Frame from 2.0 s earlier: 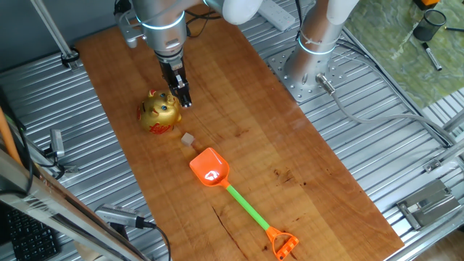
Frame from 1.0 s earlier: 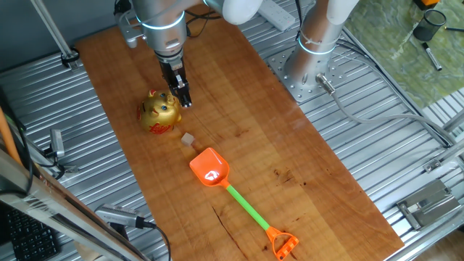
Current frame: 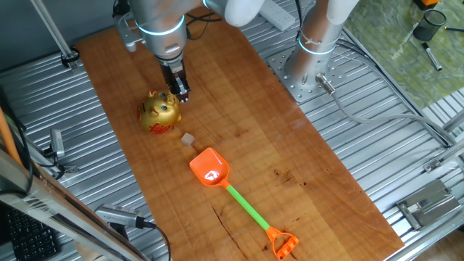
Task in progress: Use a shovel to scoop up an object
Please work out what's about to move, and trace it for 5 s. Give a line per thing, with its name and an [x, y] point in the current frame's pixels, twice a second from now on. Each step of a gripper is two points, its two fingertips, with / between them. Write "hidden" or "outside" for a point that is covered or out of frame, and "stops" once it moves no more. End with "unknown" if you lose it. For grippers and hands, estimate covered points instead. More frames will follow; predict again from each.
gripper: [182, 101]/[177, 90] [181, 95]/[181, 95] [183, 94]/[183, 94] stops

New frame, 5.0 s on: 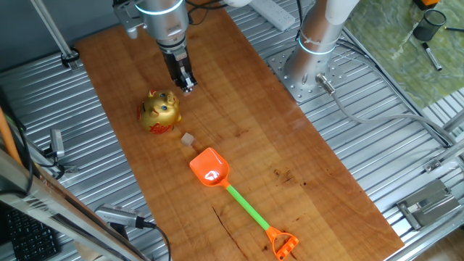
gripper: [187, 92]/[187, 92] [186, 93]/[186, 93] [182, 100]/[182, 100] [181, 104]/[181, 104] [177, 111]/[177, 111] stops

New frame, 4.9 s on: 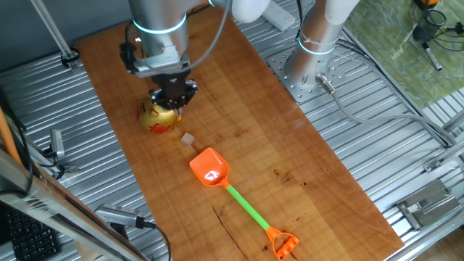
gripper: [178, 112]/[178, 112] [178, 116]/[178, 116] [189, 129]/[189, 129] [209, 144]/[209, 144] [232, 166]/[232, 166] [242, 180]/[242, 180] [244, 189]/[244, 189] stops

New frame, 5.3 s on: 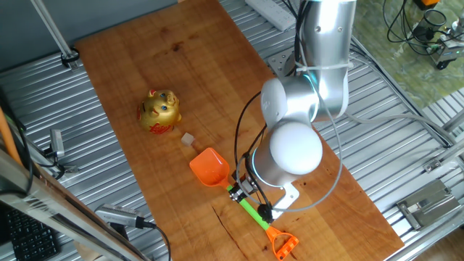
gripper: [241, 187]/[237, 191] [241, 185]/[228, 196] [238, 184]/[224, 196] [237, 185]/[223, 197] [237, 186]/[223, 198] [235, 188]/[225, 196] [232, 191]/[228, 194] [234, 188]/[230, 191] stops

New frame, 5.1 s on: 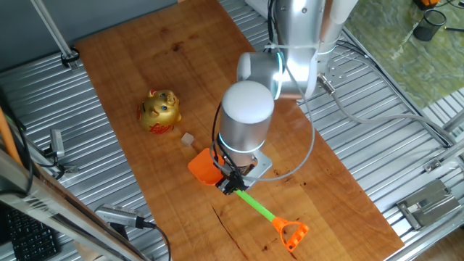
orange toy shovel with green shaft: [244, 196] [246, 192] [249, 185] [251, 181] [251, 181] [250, 181] [249, 180] [248, 178] [244, 176] [241, 175] [240, 174]
gripper: [234, 187]/[231, 190] [235, 183]/[232, 186] [239, 175]/[236, 178] [241, 173]/[238, 176] [241, 173]/[238, 176] [241, 174]/[237, 177] [240, 171]/[237, 174] [238, 171]/[235, 174] [235, 169]/[231, 172] [231, 169]/[228, 172] [231, 168]/[227, 171]

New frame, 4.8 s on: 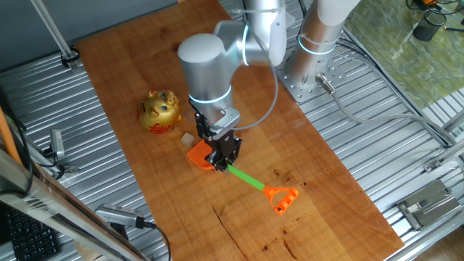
orange toy shovel with green shaft: [240, 174] [239, 173] [238, 172] [237, 171] [235, 169] [233, 167] [231, 164] [229, 162] [226, 159] [224, 157] [223, 154]
small wooden cube: [188, 139] [188, 139] [188, 139] [188, 139] [188, 139] [187, 138] [184, 136] [182, 135] [180, 134] [178, 132] [176, 131]
gripper: [231, 168]/[227, 171] [230, 168]/[227, 171] [229, 167]/[226, 170] [229, 167]/[226, 170] [226, 165]/[223, 168] [225, 163]/[222, 166] [223, 160]/[220, 163] [220, 158]/[217, 161] [218, 157]/[215, 160] [216, 154]/[214, 157] [215, 152]/[212, 155]

